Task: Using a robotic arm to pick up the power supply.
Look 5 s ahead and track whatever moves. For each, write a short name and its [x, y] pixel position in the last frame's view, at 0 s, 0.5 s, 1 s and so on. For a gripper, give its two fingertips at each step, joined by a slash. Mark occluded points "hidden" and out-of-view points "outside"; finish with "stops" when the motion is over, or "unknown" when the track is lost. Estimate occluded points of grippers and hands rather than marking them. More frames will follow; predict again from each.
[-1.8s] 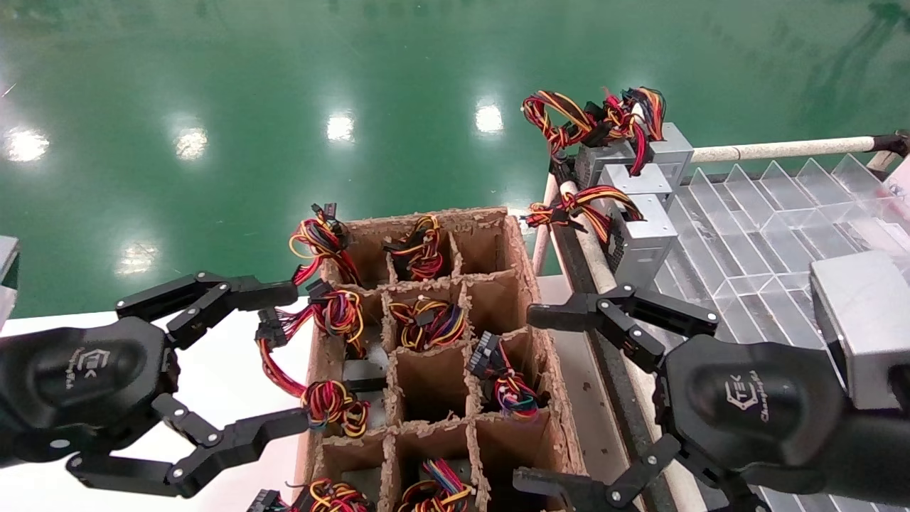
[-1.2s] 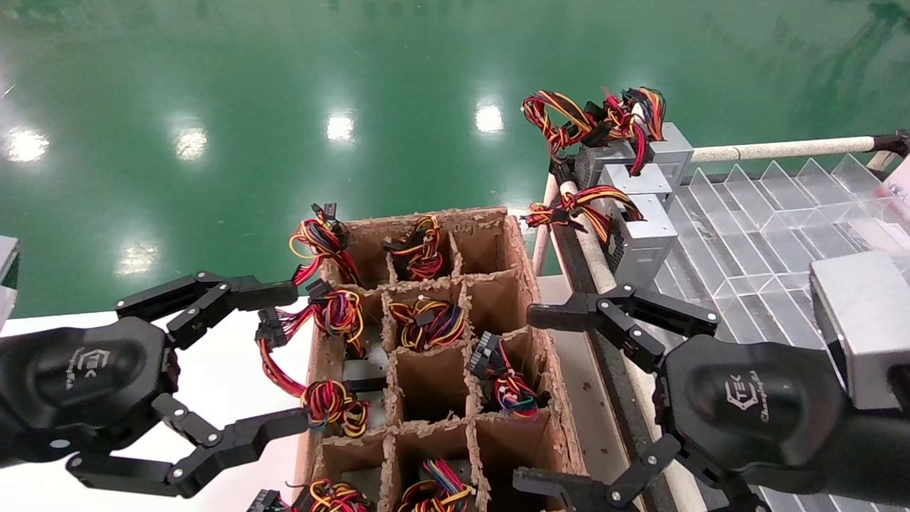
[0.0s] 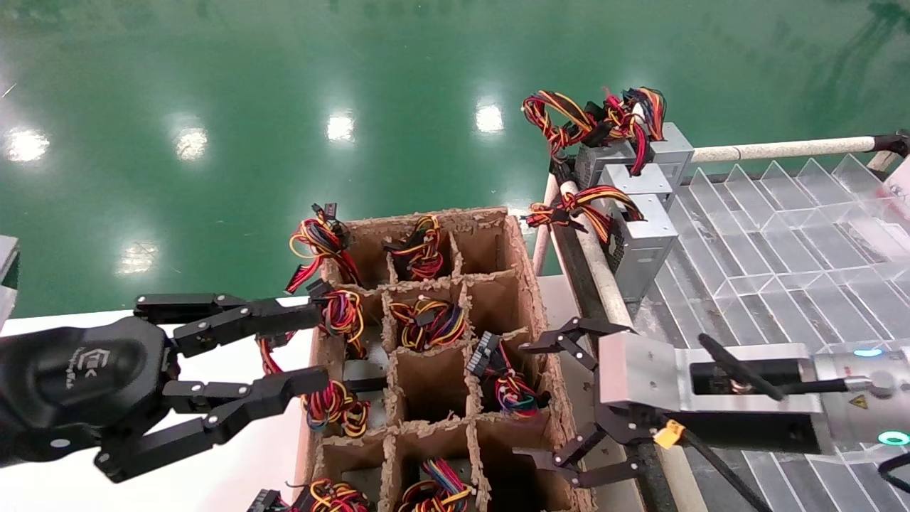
grey power supply with coloured cables: [505, 395] [505, 395] [504, 393] [509, 364] [555, 264] [649, 160] [754, 125] [728, 151] [701, 177] [698, 194] [693, 197]
robot's left gripper: [291, 341]/[287, 280] [296, 318]/[295, 299] [297, 311]/[296, 306] stops
robot's right gripper: [520, 434]/[525, 352] [511, 420]/[516, 363] [509, 389]/[512, 366] [520, 326]/[522, 313] [633, 123]/[638, 105] outside outside [811, 86]/[816, 74] [723, 107]/[727, 96] [737, 111]/[741, 102] [725, 122]/[730, 114]

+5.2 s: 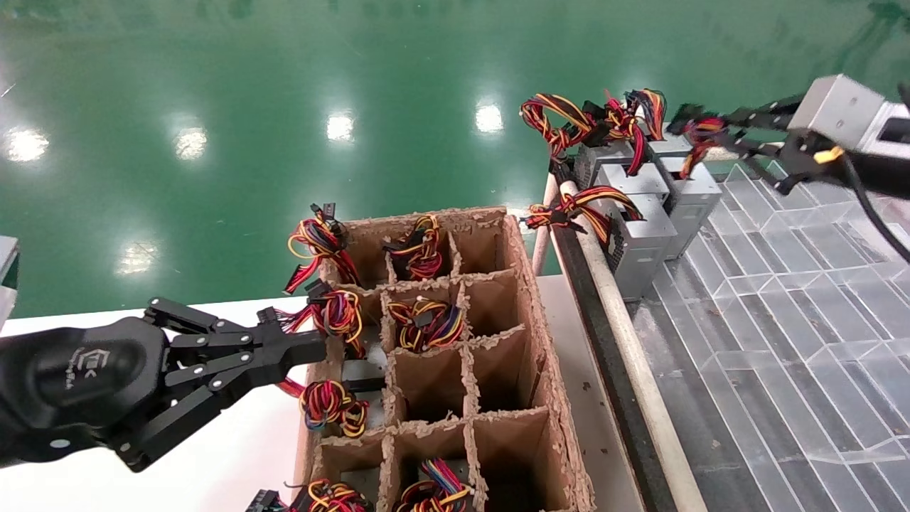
robot's left gripper: [297, 311]/[296, 306] [297, 311]/[296, 306] [297, 311]/[296, 306] [297, 311]/[296, 306] [297, 311]/[296, 306] [297, 316]/[296, 301] [292, 337]/[289, 284] [280, 361]/[276, 267] [272, 371]/[269, 261] stops
robot's right gripper: [711, 136]/[715, 128] [699, 146]/[704, 137] [707, 165]/[718, 144] [700, 195]/[721, 146] [678, 203]/[708, 138] [639, 226]/[669, 155] [589, 290]/[612, 207] [541, 437]/[550, 310] [535, 481]/[539, 337] [537, 465]/[543, 328] [538, 460]/[544, 325]

